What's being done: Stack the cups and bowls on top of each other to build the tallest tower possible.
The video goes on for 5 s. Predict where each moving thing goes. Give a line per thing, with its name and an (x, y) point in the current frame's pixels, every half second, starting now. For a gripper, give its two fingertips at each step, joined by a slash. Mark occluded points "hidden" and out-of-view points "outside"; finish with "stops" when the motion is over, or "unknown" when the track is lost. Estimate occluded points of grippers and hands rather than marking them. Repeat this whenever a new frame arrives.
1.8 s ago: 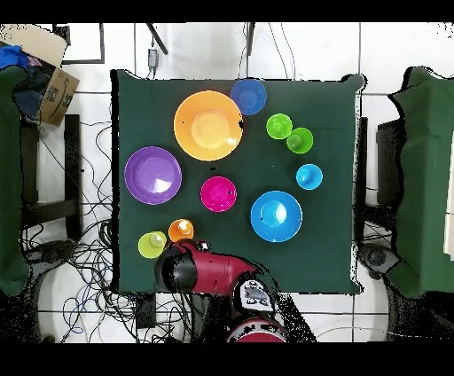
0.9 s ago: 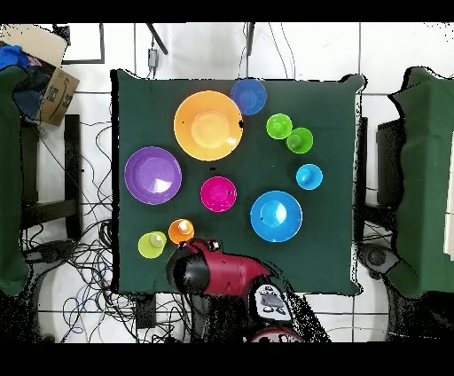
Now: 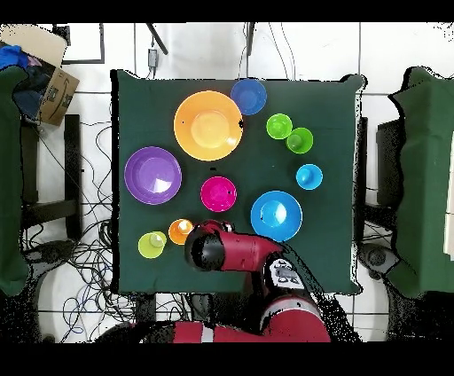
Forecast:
gripper: (210, 224)/(223, 223) (214, 223)/(226, 222) (220, 223)/(232, 222) (226, 219)/(239, 219) (232, 212)/(244, 211) (233, 214)/(246, 214) (230, 221)/(242, 221) (227, 216)/(240, 216) (227, 211)/(240, 211) (224, 221)/(237, 220) (214, 235)/(227, 234)

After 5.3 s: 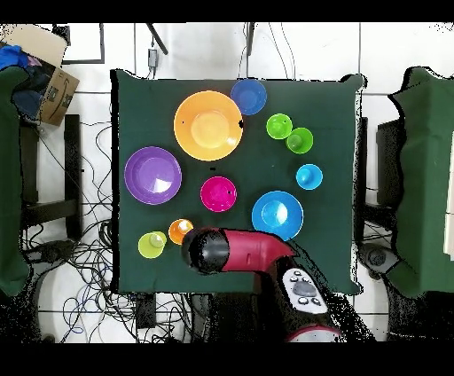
gripper: (202, 241)/(215, 240) (175, 247)/(189, 245) (157, 254)/(171, 253) (159, 253)/(173, 253) (165, 254)/(178, 254) (162, 261)/(176, 261) (162, 263)/(175, 263) (162, 261)/(175, 261) (158, 253)/(172, 253) stops

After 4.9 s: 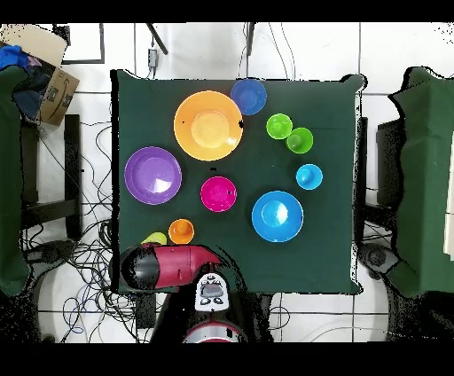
lime green cup: (154, 246) (153, 244) (153, 244) (153, 244) (153, 244) (154, 247) (158, 253) (158, 255) (157, 253) (158, 250) (162, 247)
gripper: (157, 249)/(170, 250) (158, 253)/(172, 254) (159, 253)/(173, 254) (159, 251)/(172, 252) (158, 254)/(172, 254) (157, 259)/(171, 260) (157, 263)/(170, 263) (157, 262)/(170, 263) (157, 258)/(170, 259) (160, 250)/(173, 252) (167, 245)/(180, 247)

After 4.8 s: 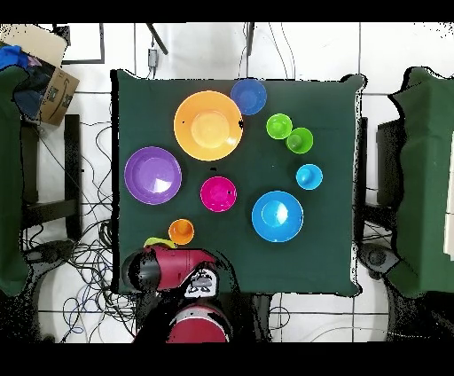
lime green cup: (160, 249) (165, 244) (169, 247) (171, 252) (174, 258) stops
gripper: (165, 247)/(178, 249) (169, 242)/(183, 244) (169, 243)/(183, 244) (173, 249)/(185, 251) (179, 260)/(191, 261) (181, 260)/(193, 261) (182, 258)/(194, 259) (181, 257)/(194, 259) (180, 254)/(192, 255) (178, 250)/(191, 252) (184, 249)/(184, 249)

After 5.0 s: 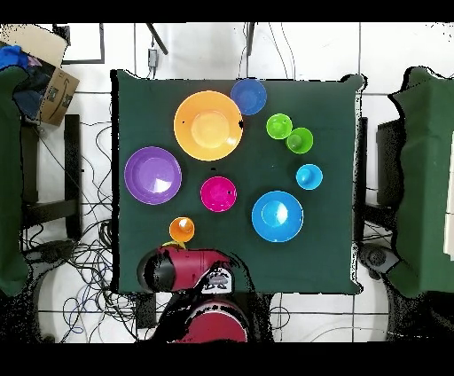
lime green cup: (174, 255) (174, 255) (168, 248) (162, 243) (159, 248) hidden hidden hidden hidden hidden hidden
gripper: (184, 249)/(184, 249) (183, 247)/(183, 247) (180, 240)/(180, 240) (174, 240)/(174, 240) (172, 246)/(172, 246) (169, 256)/(169, 256) (166, 260)/(166, 260) (169, 254)/(169, 254) (170, 250)/(170, 250) (170, 248)/(170, 248) (175, 239)/(175, 239)

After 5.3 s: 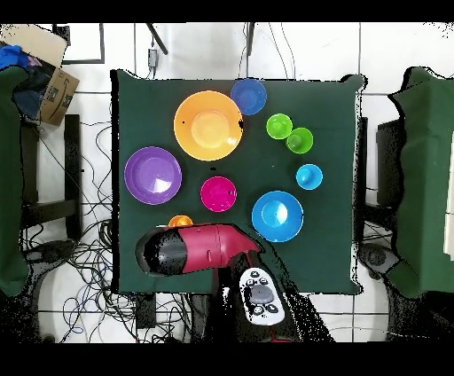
lime green cup: (164, 240) (170, 240) (172, 238) (172, 234) (172, 232) (172, 232) (173, 232) (174, 235) (173, 241) stops
gripper: (177, 238)/(177, 238) (184, 236)/(184, 236) (187, 237)/(187, 237) (187, 232)/(187, 232) (187, 229)/(187, 229) (186, 228)/(186, 228) (187, 229)/(187, 229) (189, 231)/(189, 231) (188, 238)/(188, 238) (186, 244)/(186, 244) (185, 238)/(185, 238)

